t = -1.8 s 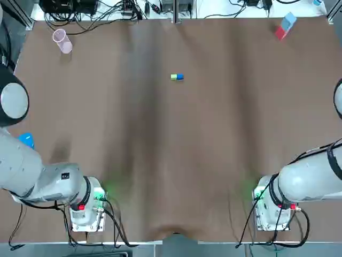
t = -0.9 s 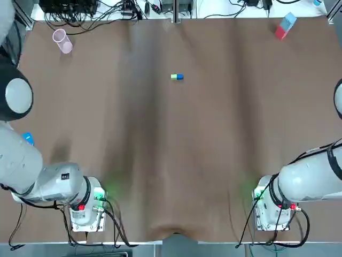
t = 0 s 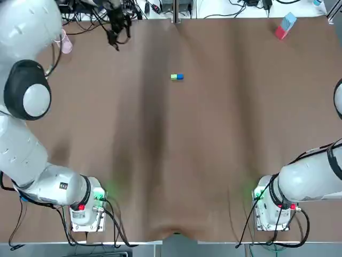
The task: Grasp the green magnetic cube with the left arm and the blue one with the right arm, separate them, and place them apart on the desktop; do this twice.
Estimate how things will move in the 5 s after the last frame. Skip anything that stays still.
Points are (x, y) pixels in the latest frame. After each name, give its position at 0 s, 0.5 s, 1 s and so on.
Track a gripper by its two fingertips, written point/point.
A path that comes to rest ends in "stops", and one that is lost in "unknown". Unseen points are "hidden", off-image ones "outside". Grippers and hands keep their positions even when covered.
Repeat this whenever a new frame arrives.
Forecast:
green magnetic cube: (173, 77) (173, 77) (173, 77) (173, 77) (173, 77) (173, 77) (173, 77) (172, 77) (172, 77) (171, 76) (167, 73)
left gripper: (118, 51)/(119, 47) (143, 69)/(144, 65) (162, 81)/(164, 77) (167, 78)/(168, 74) (169, 80)/(169, 75) (170, 81)/(171, 75) (171, 81)/(172, 74) (172, 81)/(172, 74) (171, 80)/(172, 74) (171, 79)/(171, 74) (166, 75)/(167, 71)
right gripper: outside outside (243, 14)/(242, 11) (213, 46)/(212, 42) (196, 71)/(194, 67) (189, 76)/(188, 71) (182, 80)/(181, 74) (179, 82)/(179, 75) (178, 82)/(178, 75) (177, 79)/(177, 74) (178, 78)/(178, 73)

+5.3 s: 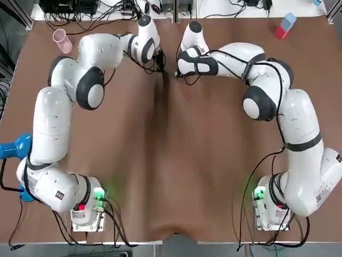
green magnetic cube: (163, 70) (150, 52) (156, 53) hidden hidden hidden hidden hidden hidden hidden hidden
left gripper: (162, 72)/(163, 68) (150, 54)/(151, 50) (155, 54)/(156, 50) (163, 66)/(164, 62) (169, 76)/(170, 71) (170, 78)/(172, 73) (171, 81)/(173, 75) (172, 81)/(174, 74) (173, 81)/(175, 73) (174, 80)/(176, 72) (175, 77)/(176, 71)

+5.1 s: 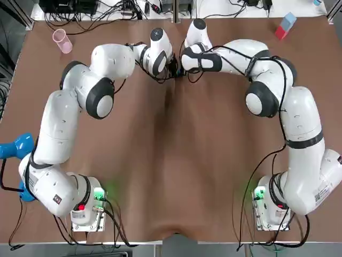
green magnetic cube: hidden hidden (158, 89) (153, 130) (150, 156) (145, 173) (143, 180) stops
left gripper: (175, 77)/(176, 71) (169, 76)/(170, 71) (157, 89)/(160, 87) (152, 130)/(155, 128) (147, 157)/(152, 154) (143, 172)/(148, 168) (145, 148)/(148, 145) (153, 105)/(155, 103) (164, 78)/(166, 76) (173, 78)/(175, 74) (176, 81)/(178, 74)
right gripper: (181, 76)/(181, 71) (181, 76)/(181, 71) (182, 77)/(182, 70) (191, 72)/(191, 68) (201, 71)/(199, 68) (204, 70)/(201, 68) stops

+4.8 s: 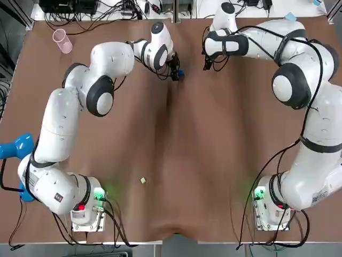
blue magnetic cube: (183, 72) (183, 72) (183, 72) (183, 71) (183, 70) (184, 69) (184, 68) (187, 69) (191, 73) (195, 78) (199, 96)
left gripper: (176, 81)/(178, 75) (176, 81)/(179, 73) (177, 79)/(179, 71) (178, 77)/(179, 70) (178, 74)/(179, 68) (179, 73)/(180, 67) (179, 71)/(180, 66) (179, 70)/(180, 65) (179, 71)/(180, 65) (179, 71)/(180, 66) (184, 78)/(185, 73)
right gripper: (206, 70)/(204, 68) (206, 70)/(203, 68) (203, 72)/(200, 70) (196, 77)/(194, 75) (190, 80)/(188, 77) (188, 78)/(187, 73) (186, 76)/(186, 69) (187, 76)/(187, 68) (191, 79)/(191, 72) (196, 81)/(195, 76) (200, 99)/(198, 94)

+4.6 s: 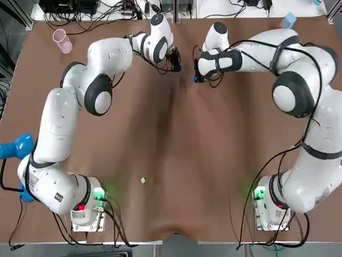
blue magnetic cube: (180, 68) (187, 77) (194, 85) (195, 89) (195, 90) (195, 90) (195, 91) hidden hidden hidden hidden
blue magnetic cube: (196, 79) (199, 101) (203, 123) (207, 137) (207, 144) stops
left gripper: (178, 71)/(180, 66) (185, 80)/(187, 74) (192, 88)/(194, 83) (191, 93)/(193, 85) (177, 62)/(180, 59) outside outside outside outside outside outside
right gripper: (197, 82)/(196, 77) (200, 103)/(199, 98) (204, 124)/(201, 120) (207, 139)/(205, 134) (205, 143)/(203, 138) (200, 121)/(198, 116) (194, 94)/(192, 87) (194, 89)/(192, 83) (193, 84)/(192, 78) (193, 79)/(191, 73) (195, 65)/(193, 60)

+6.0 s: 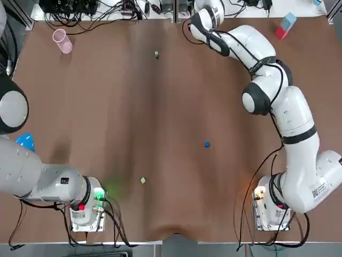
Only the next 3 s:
right gripper: (200, 37)/(198, 33) (202, 36)/(198, 31) (205, 21)/(201, 17) outside outside outside outside

